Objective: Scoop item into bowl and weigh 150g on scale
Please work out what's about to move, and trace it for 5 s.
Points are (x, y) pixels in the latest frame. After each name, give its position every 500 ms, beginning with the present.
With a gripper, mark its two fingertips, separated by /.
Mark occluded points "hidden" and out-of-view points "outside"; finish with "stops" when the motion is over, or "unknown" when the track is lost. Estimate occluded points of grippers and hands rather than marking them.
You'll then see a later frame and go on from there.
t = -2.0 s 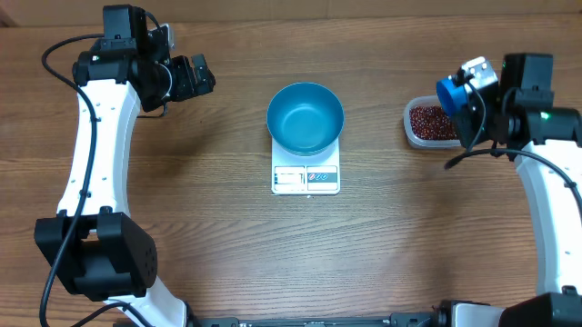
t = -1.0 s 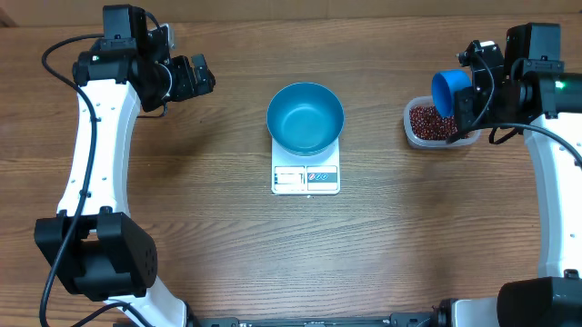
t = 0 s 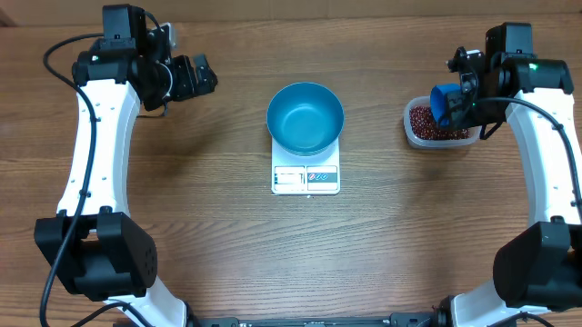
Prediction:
robot's left gripper: (178, 94)/(218, 81) (237, 128)/(277, 128) (298, 160)/(298, 160) (309, 166)/(309, 166) (315, 166)/(315, 166) (316, 171)/(317, 171) (316, 170)/(316, 170) (314, 172)/(314, 172) (313, 171)/(313, 171) (315, 179)/(315, 179) (312, 177)/(312, 177)

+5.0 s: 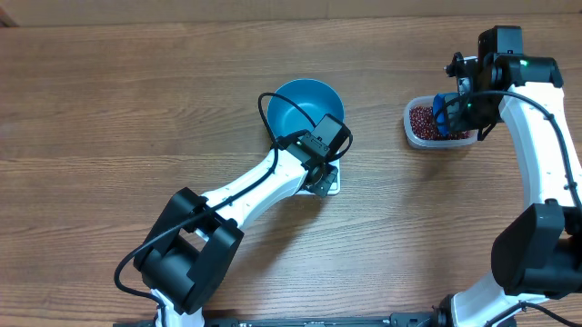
robot's left gripper: (312, 177)/(312, 177) (313, 175)/(313, 175) (312, 175)/(312, 175) (311, 177)/(312, 177) (311, 177)/(311, 177) (311, 178)/(311, 178) (312, 177)/(312, 177) (312, 177)/(312, 177) (312, 174)/(313, 174) (318, 159)/(318, 159) (324, 120)/(324, 120)

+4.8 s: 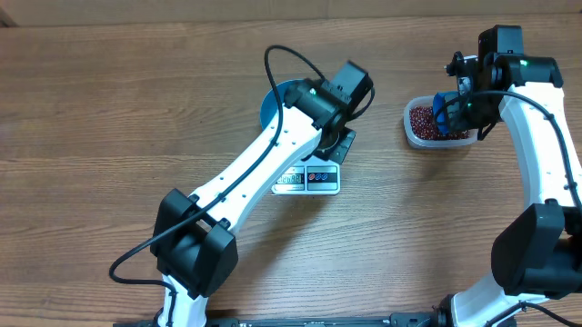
robot's left gripper: (324, 148)/(324, 148) (266, 39)/(267, 39) (166, 10)/(171, 9) (238, 53)/(238, 52) (304, 103)/(304, 103) (311, 122)/(311, 122) (322, 130)/(322, 130) (327, 135)/(327, 135) (331, 137)/(331, 137) (335, 133)/(335, 133) (340, 129)/(340, 129)

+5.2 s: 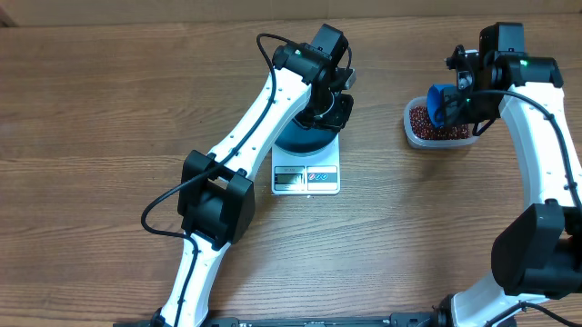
robot's left gripper: (340, 129)/(340, 129) (336, 112)/(336, 112) (331, 118)/(331, 118) (339, 122)/(339, 122) (316, 108)/(316, 108) (308, 142)/(308, 142) (288, 175)/(289, 175) (273, 181)/(285, 185) (264, 178)/(302, 191) (261, 188)/(301, 203) (253, 187)/(295, 200)

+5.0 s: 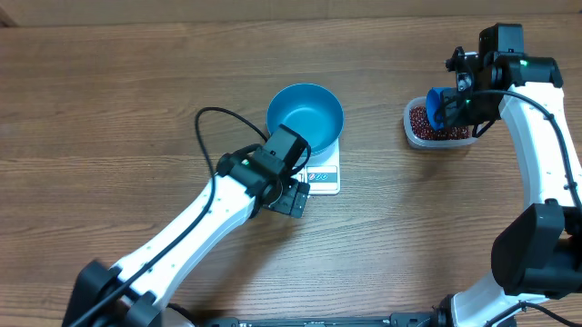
blue measuring scoop: (443, 108) (443, 108) (444, 106) (456, 99) (470, 94) (468, 96) (465, 104) (464, 107) (458, 116) (450, 120) (446, 120)
robot's left gripper: (253, 187)/(295, 200) (252, 190)/(292, 207) (255, 186)/(294, 203) (255, 186)/(294, 203) (255, 186)/(294, 204) (259, 176)/(298, 194) stops
robot's right gripper: (447, 117)/(448, 116) (447, 117)/(448, 117) (447, 115)/(448, 115) (468, 99)/(468, 99) (477, 106)/(477, 106) (474, 107)/(474, 107) (471, 114)/(471, 114) (473, 115)/(473, 115) (460, 126)/(460, 126) (437, 133)/(437, 133) (432, 130)/(432, 130)

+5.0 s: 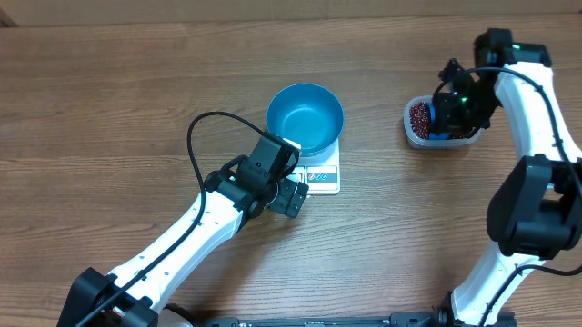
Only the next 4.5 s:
blue measuring scoop: (446, 120) (445, 120) (446, 121) (448, 122) (454, 120) (459, 108) (459, 101) (470, 92) (463, 79) (407, 82)
robot's right gripper: (432, 130)/(432, 130) (441, 123)/(441, 123) (453, 125)/(453, 125) (460, 125)/(460, 125) (469, 125)/(469, 125) (475, 112)/(475, 112) (477, 106)/(477, 106) (491, 101)/(491, 101) (489, 90)/(489, 90) (424, 90)/(424, 90)

